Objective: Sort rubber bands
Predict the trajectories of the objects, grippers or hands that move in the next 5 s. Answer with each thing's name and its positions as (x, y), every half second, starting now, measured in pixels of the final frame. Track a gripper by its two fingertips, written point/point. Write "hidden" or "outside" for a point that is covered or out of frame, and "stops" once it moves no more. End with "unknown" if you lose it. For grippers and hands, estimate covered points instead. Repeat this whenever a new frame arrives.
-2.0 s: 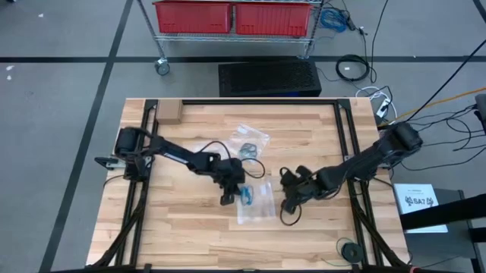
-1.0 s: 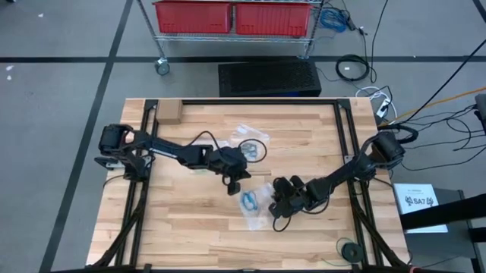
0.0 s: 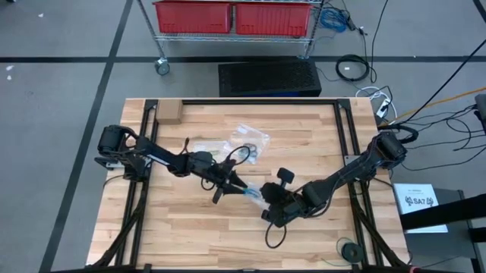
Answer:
robot's right gripper: (261, 189)/(261, 189) (264, 192)/(264, 192) (263, 192)/(263, 192) (262, 192)/(262, 192) (256, 189)/(259, 182) (252, 181)/(253, 177) (253, 184)/(253, 184) (252, 188)/(254, 183) (252, 187)/(254, 181) (253, 185)/(253, 184) (254, 185)/(255, 185)

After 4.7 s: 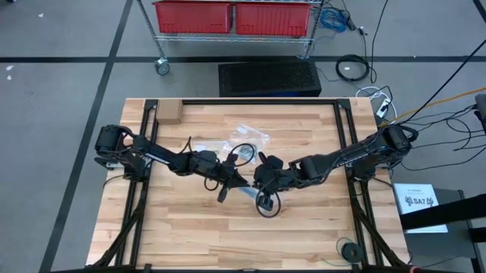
robot's left gripper: (250, 186)/(250, 186) (250, 187)/(249, 189) (251, 181)/(251, 181) (251, 179)/(251, 179) (251, 184)/(250, 190) (253, 184)/(252, 190) (253, 187)/(253, 187) (255, 183)/(255, 183) (253, 189)/(252, 193) (257, 187)/(255, 194) (258, 191)/(258, 192)
robot's right gripper: (253, 185)/(254, 185) (254, 185)/(255, 185) (256, 185)/(256, 185) (262, 190)/(262, 190) (260, 189)/(260, 189) (259, 189)/(259, 189) (258, 188)/(258, 188) (263, 190)/(263, 190) stops

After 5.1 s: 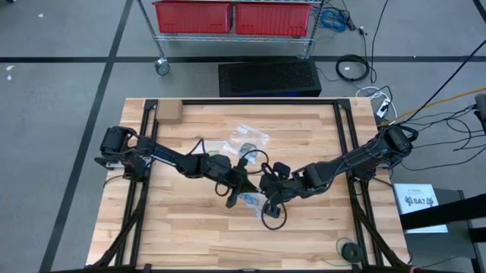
clear bag of blue rubber bands: (257, 200) (257, 199) (258, 198) (260, 194) (259, 194) (258, 194) (259, 193) (259, 192) (259, 192) (258, 191) (254, 191)
robot's left gripper: (258, 191)/(258, 192) (259, 188)/(259, 188) (258, 187)/(258, 187) (258, 186)/(258, 186) (258, 186)/(258, 186) (258, 186)/(258, 186) (258, 184)/(258, 184) (259, 181)/(259, 181) (259, 181)/(259, 181) (254, 176)/(254, 176) (250, 170)/(250, 172)
robot's right gripper: (261, 191)/(261, 191) (266, 194)/(266, 194) (271, 201)/(271, 201) (280, 197)/(283, 189) (263, 186)/(266, 178) (262, 186)/(263, 185) (268, 189)/(269, 189) (278, 195)/(278, 194) (288, 197)/(288, 197) (290, 198)/(291, 196) (277, 190)/(279, 185)

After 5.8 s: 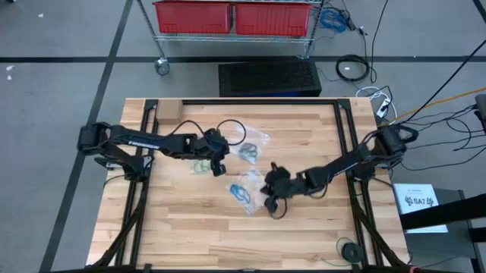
clear bag of blue rubber bands: (248, 191) (265, 190) (287, 172) (291, 175) (292, 175) (292, 175) (292, 175) (292, 175) (292, 168) (291, 162) (291, 162)
clear bag of gray-teal rubber bands: (248, 143) (248, 143) (248, 143) (248, 143) (249, 146) (250, 160) stops
robot's right gripper: (261, 190)/(261, 190) (289, 189)/(289, 189) (292, 172)/(292, 172) (270, 163)/(270, 163) (241, 154)/(241, 154) (253, 178)/(253, 178) (252, 175)/(252, 175) (276, 172)/(276, 172) (299, 166)/(299, 166) (298, 160)/(298, 160) (297, 157)/(297, 157)

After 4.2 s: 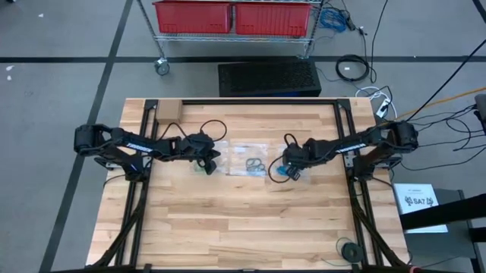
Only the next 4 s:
robot's left gripper: (220, 155)/(220, 155) (220, 154)/(220, 155) (219, 147)/(219, 147) (198, 137)/(198, 137) (189, 139)/(189, 139) stops
robot's right gripper: (298, 160)/(298, 160) (298, 160)/(298, 160) (296, 149)/(296, 149) (294, 145)/(294, 145) (312, 138)/(312, 138) (306, 139)/(306, 139) stops

